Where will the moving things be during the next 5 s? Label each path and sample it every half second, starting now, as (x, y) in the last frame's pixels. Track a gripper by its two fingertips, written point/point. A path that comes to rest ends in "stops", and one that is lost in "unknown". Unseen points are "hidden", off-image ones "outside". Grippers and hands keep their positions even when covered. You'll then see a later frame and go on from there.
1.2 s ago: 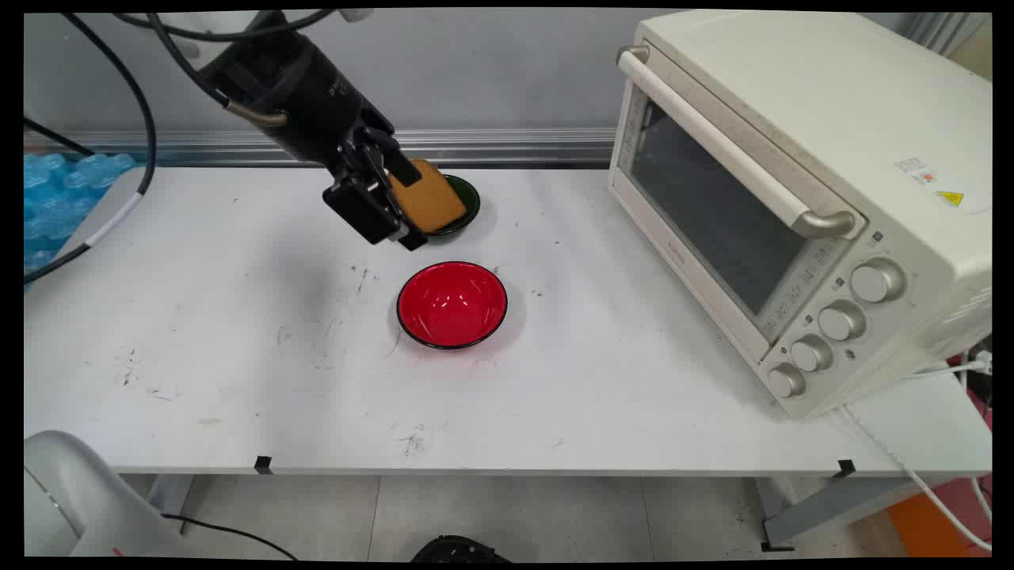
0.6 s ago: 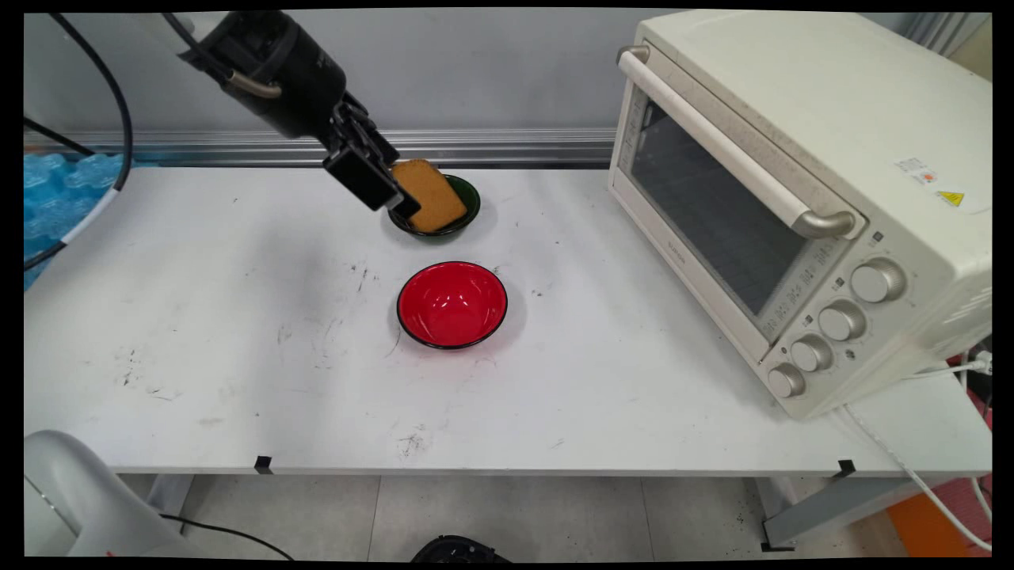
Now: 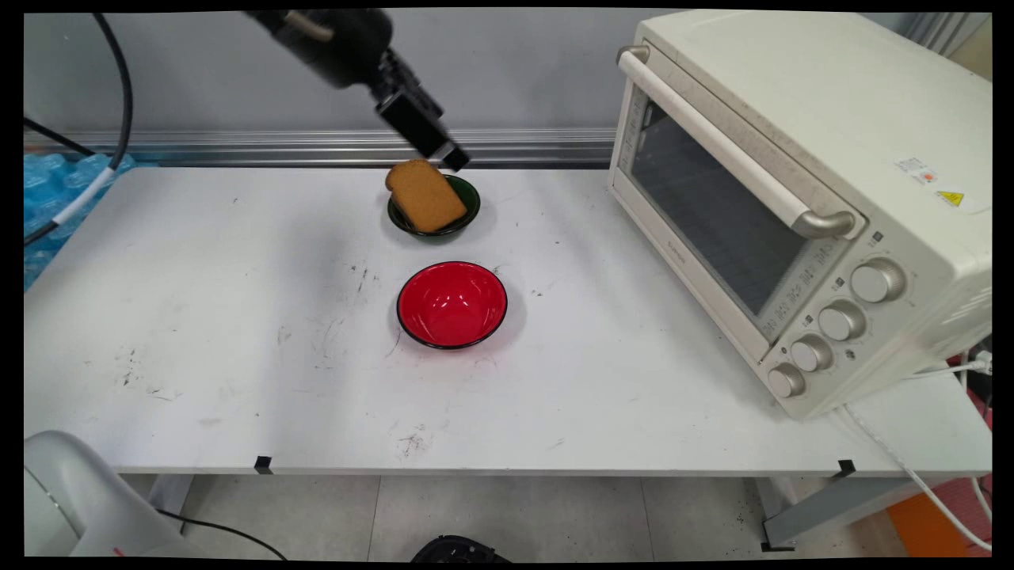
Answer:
toaster oven door with handle: (713, 198) (713, 198) (713, 198) (713, 198) (713, 198) (713, 198) (713, 198) (709, 199) (702, 201) (693, 205) (686, 210)
black robot gripper: (459, 163)/(448, 146) (541, 124)/(533, 112) (615, 101)/(609, 92) (676, 96)/(672, 88) (709, 95)/(703, 89) (709, 95)/(703, 90) (707, 106)/(701, 101) (700, 116)/(694, 111) (686, 128)/(679, 123) (669, 140)/(663, 135) (656, 153)/(649, 148)

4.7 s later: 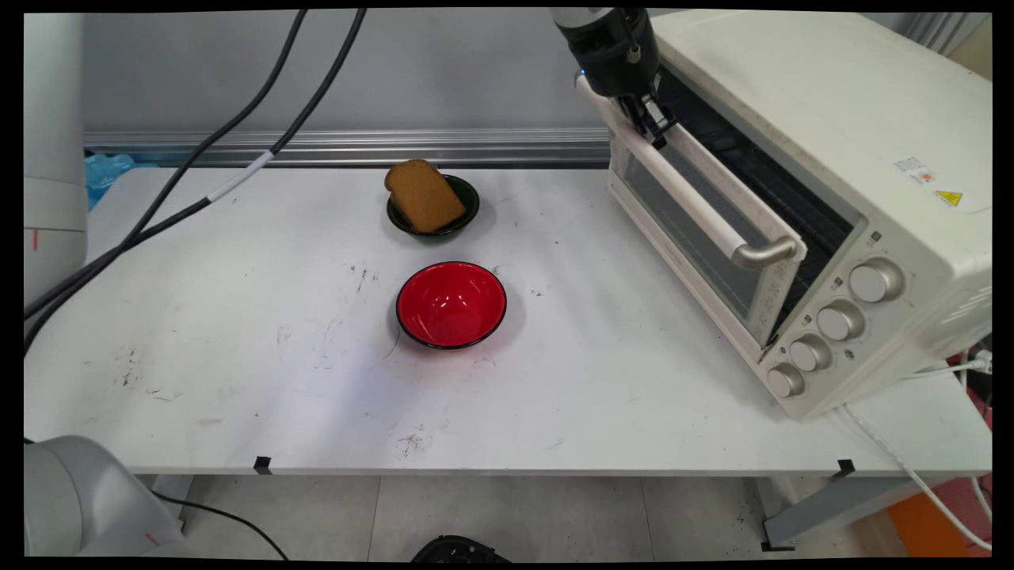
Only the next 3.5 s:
toaster oven door with handle: (689, 207) (683, 213) (677, 218) (670, 223) (660, 231) (651, 238) (641, 247) (632, 257)
black robot gripper: (662, 146)/(656, 141) (650, 159)/(643, 154) (637, 172)/(631, 167) (625, 185)/(618, 180) (612, 200)/(606, 195) (595, 216)/(589, 211) (578, 232)/(572, 227) (562, 245)/(554, 241)

